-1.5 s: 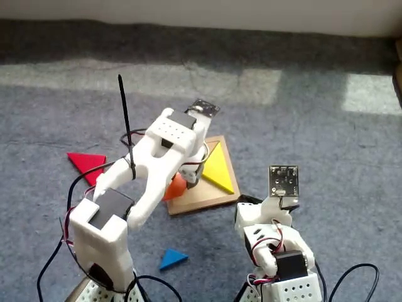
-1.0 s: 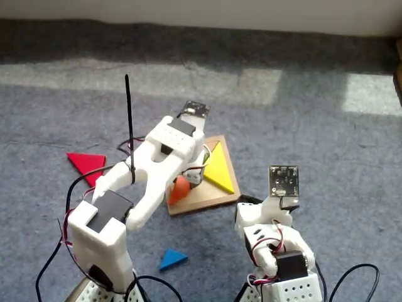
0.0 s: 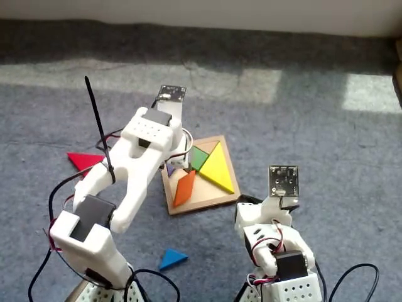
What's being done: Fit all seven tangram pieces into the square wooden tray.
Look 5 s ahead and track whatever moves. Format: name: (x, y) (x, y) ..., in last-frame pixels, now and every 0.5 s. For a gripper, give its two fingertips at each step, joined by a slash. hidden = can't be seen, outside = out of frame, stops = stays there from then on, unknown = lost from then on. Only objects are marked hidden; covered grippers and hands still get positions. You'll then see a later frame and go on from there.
large red triangle: (90, 167) (90, 167) (90, 167) (90, 167) (90, 167) (90, 167) (90, 167) (90, 167) (90, 167) (90, 167) (93, 159)
left gripper: (162, 168)/(189, 172) (160, 169)/(186, 174) (157, 170)/(182, 175) (155, 173)/(179, 178) (154, 178)/(178, 183) (163, 171)/(187, 178) (154, 169)/(178, 175) (145, 163)/(167, 168) (90, 165)/(129, 167) (65, 167)/(103, 171) (66, 158)/(101, 158)

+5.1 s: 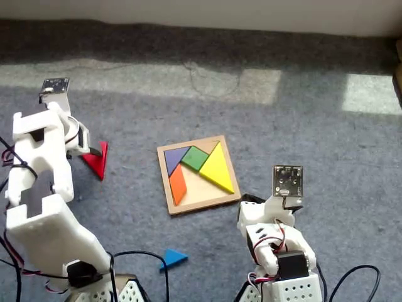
large red triangle: (94, 157) (98, 153) (100, 149) (100, 145) (100, 142) (101, 141) (101, 141) (101, 141) (122, 150) (144, 159) (156, 164)
left gripper: (67, 156)/(101, 155) (80, 151)/(110, 154) (87, 145)/(117, 148) (84, 139)/(121, 136) (79, 138)/(117, 130) (80, 137)/(112, 130) (86, 135)/(107, 132) (92, 133)/(102, 135) (115, 142)/(127, 145) (139, 151)/(151, 155) (156, 160)/(169, 166)

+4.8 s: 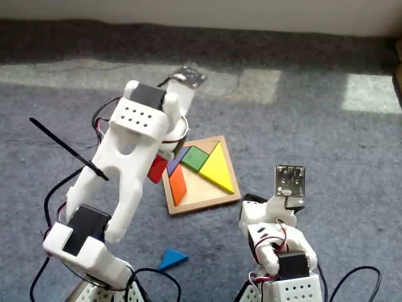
large red triangle: (156, 164) hidden hidden hidden (197, 213) (198, 213) (202, 204) (203, 210) (203, 215) hidden (203, 215)
left gripper: (153, 156)/(166, 162) (161, 165)/(174, 172) (170, 174)/(182, 182) (179, 186)/(191, 195) (183, 206)/(198, 216) (176, 211)/(188, 223) (183, 197)/(194, 205) (188, 195)/(198, 203) (190, 223)/(201, 234) (188, 238)/(200, 248) (188, 234)/(198, 243)
right gripper: (242, 201)/(247, 194) (247, 198)/(252, 191) (252, 194)/(258, 188) (256, 191)/(262, 185) stops

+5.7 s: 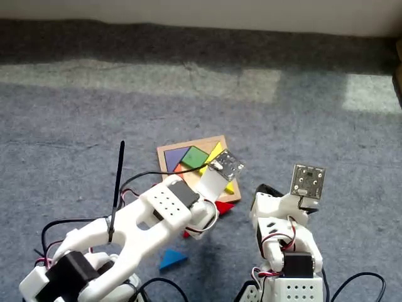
large red triangle: (203, 213) (203, 211) (203, 211) (203, 211) (203, 211) (208, 202) (206, 195) (204, 193) stops
left gripper: (187, 230)/(198, 238) (187, 210)/(197, 218) (184, 194)/(195, 201) (185, 188)/(197, 195) (187, 210)/(199, 219) (196, 212)/(207, 220) (195, 195)/(205, 202) (193, 202)/(203, 210) (186, 196)/(196, 203) (170, 207)/(185, 217) (152, 224)/(173, 238)

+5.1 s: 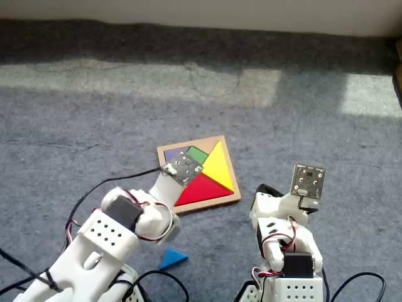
small blue triangle: (172, 259) (176, 266) (177, 265) (179, 264) (176, 257) (172, 247) (169, 238) (169, 238) (168, 239) (161, 240) (148, 241)
left gripper: (150, 226)/(171, 240) (153, 248)/(175, 263) (155, 253)/(177, 268) (157, 257)/(178, 271) (154, 252)/(175, 266) (148, 243)/(170, 256) (143, 236)/(166, 249) (144, 238)/(171, 255) (148, 237)/(176, 255) (153, 233)/(176, 249) (149, 231)/(163, 243)

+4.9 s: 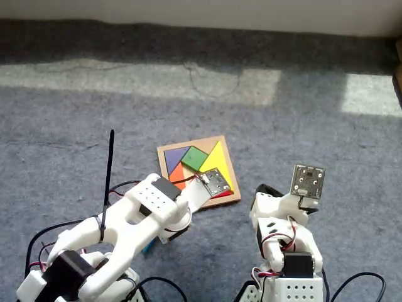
small blue triangle: (148, 241) (146, 242) (144, 243) (139, 242) (132, 238) (124, 235) (120, 229) (130, 212) (139, 194) stops
left gripper: (151, 232)/(164, 244) (140, 229)/(157, 241) (132, 233)/(156, 244) (128, 232)/(150, 244) (117, 224)/(136, 235) (106, 217)/(122, 226) (99, 209)/(114, 217) (108, 202)/(126, 208) (117, 195)/(138, 198) (91, 205)/(109, 206) (65, 215)/(81, 213)
right gripper: (256, 191)/(262, 185) (256, 191)/(262, 185) (256, 191)/(262, 185) (256, 191)/(262, 185) (256, 191)/(262, 185) (256, 191)/(262, 185) (256, 191)/(262, 185) (256, 191)/(262, 185) (256, 191)/(262, 185) (238, 185)/(246, 180) (219, 178)/(229, 175)

